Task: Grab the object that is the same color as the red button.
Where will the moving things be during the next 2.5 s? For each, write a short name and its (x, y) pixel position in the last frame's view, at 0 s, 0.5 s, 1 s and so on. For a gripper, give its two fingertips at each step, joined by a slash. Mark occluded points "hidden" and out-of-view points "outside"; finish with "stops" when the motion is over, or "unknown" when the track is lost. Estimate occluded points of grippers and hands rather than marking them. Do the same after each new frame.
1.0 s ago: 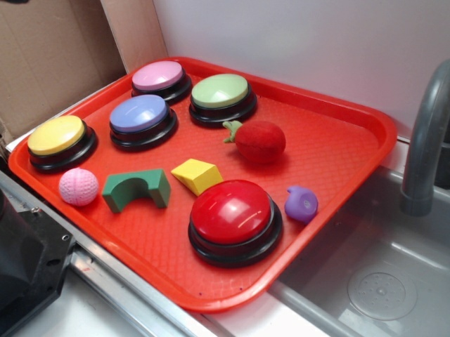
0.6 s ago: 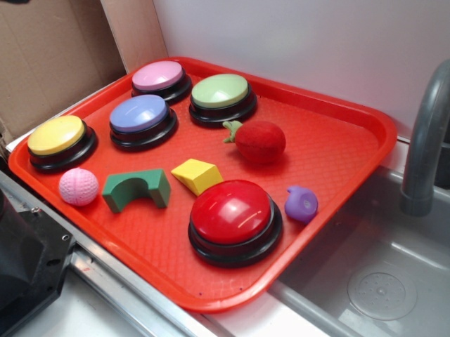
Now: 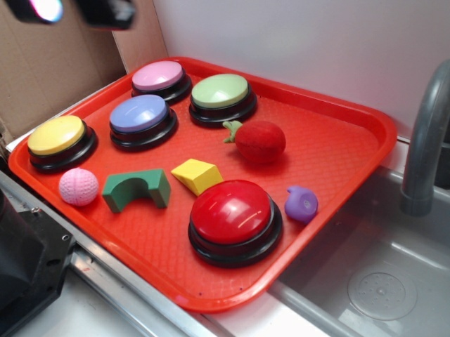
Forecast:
red plush strawberry: (258, 142) (258, 142) (260, 140) (263, 139) (259, 128) (248, 100)
robot's right gripper: (57, 31)/(114, 34) (173, 91)/(235, 83) (232, 143)/(289, 137) (240, 145)/(293, 136) (248, 148)/(288, 143) (234, 114)/(271, 116)

